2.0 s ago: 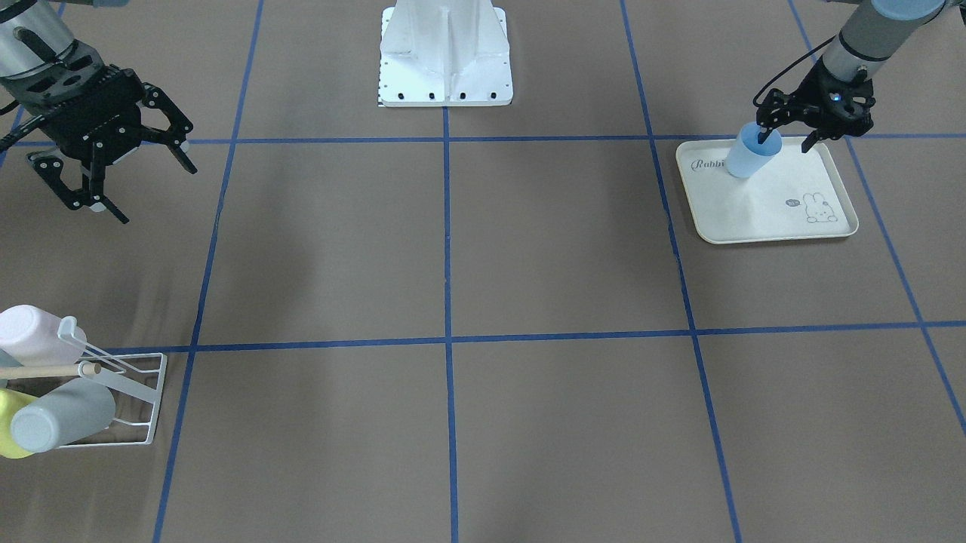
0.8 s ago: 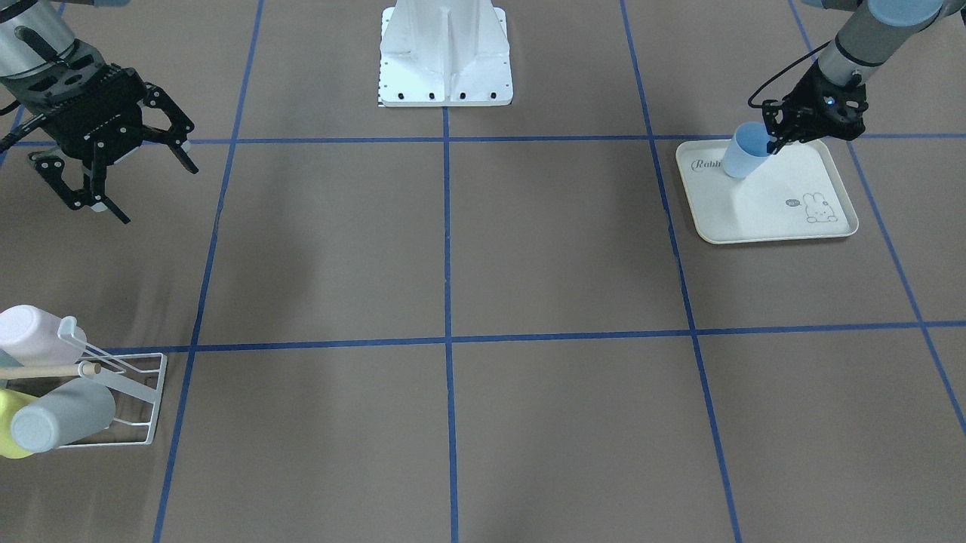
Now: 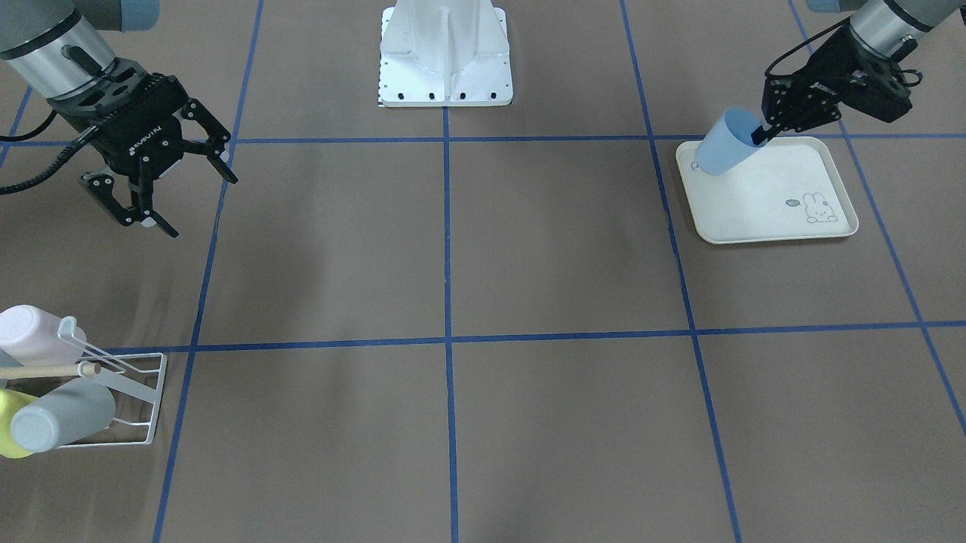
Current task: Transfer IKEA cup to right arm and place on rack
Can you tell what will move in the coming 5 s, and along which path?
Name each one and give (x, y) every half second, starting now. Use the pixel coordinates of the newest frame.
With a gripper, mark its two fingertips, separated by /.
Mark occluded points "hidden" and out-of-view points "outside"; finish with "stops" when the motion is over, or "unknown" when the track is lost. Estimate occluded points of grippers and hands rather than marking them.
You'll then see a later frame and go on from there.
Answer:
light blue cup: (727, 142) (654, 115) (597, 103) (553, 102) (519, 102) (506, 106) (492, 109) (488, 109) (486, 107) (483, 104) (468, 112)
robot's left gripper: (758, 142)/(757, 142) (677, 117)/(676, 116) (626, 99)/(626, 98) (576, 106)/(575, 105) (545, 107)/(544, 107) (528, 110)/(527, 109) (521, 115)/(520, 114) (520, 116)/(519, 116) (517, 114)/(515, 113) (529, 117)/(504, 100) (581, 138)/(540, 111)
robot's right gripper: (230, 183)/(176, 232) (318, 187)/(275, 237) (428, 154)/(395, 201) (477, 130)/(450, 173) (485, 116)/(460, 159) (487, 114)/(462, 156) (488, 111)/(463, 153) (489, 113)/(466, 151) (490, 116)/(471, 148) (489, 118)/(472, 148) (479, 129)/(460, 159)

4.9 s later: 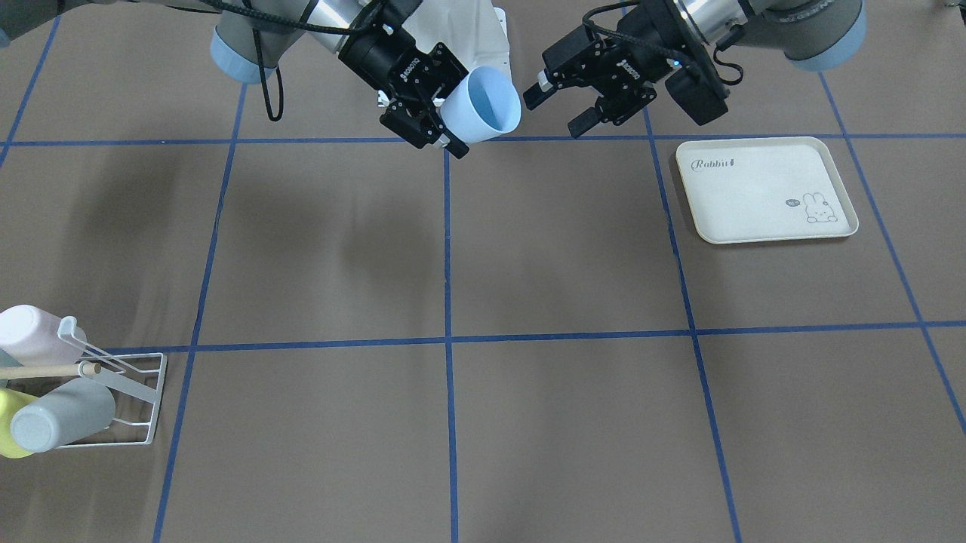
light blue cup: (478, 106) (387, 159) (294, 212) (151, 241) (59, 264) (32, 280) (38, 291) (43, 300) (45, 302) (46, 307) (52, 314)
robot's left gripper: (571, 132)/(531, 105) (675, 184)/(632, 166) (817, 206)/(765, 192) (902, 195)/(845, 178) stops
robot's right gripper: (482, 125)/(464, 154) (418, 164)/(391, 192) (295, 205)/(259, 234) (139, 233)/(99, 265) (3, 240)/outside outside outside outside outside outside outside

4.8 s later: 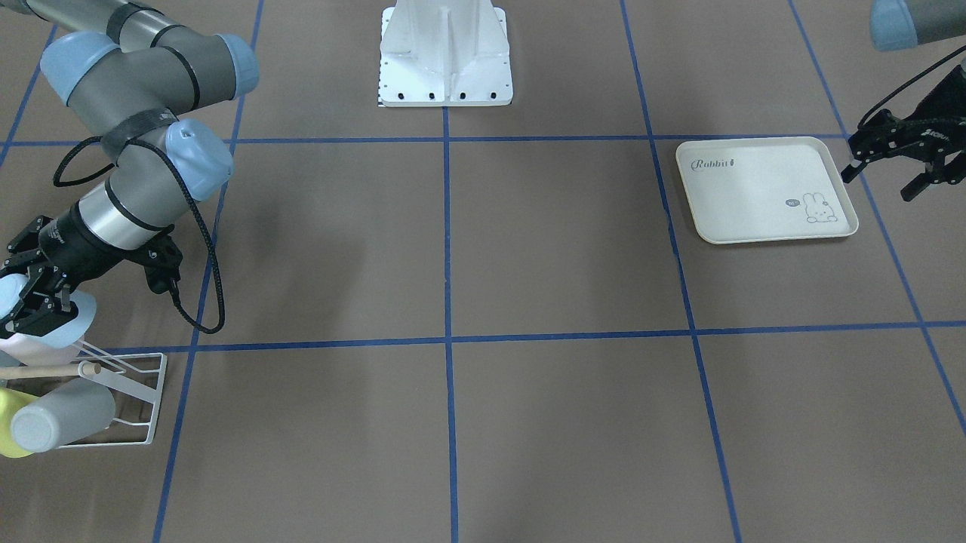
light blue cup: (47, 311) (60, 318) (74, 326) (88, 334) stops
robot's left gripper: (901, 197)/(846, 180) (901, 198)/(845, 181) (900, 199)/(844, 182) (902, 199)/(846, 182) (960, 193)/(898, 178) outside outside outside outside outside outside
robot's right gripper: outside outside/(4, 344) (4, 297)/(9, 348) outside outside outside outside outside outside stops

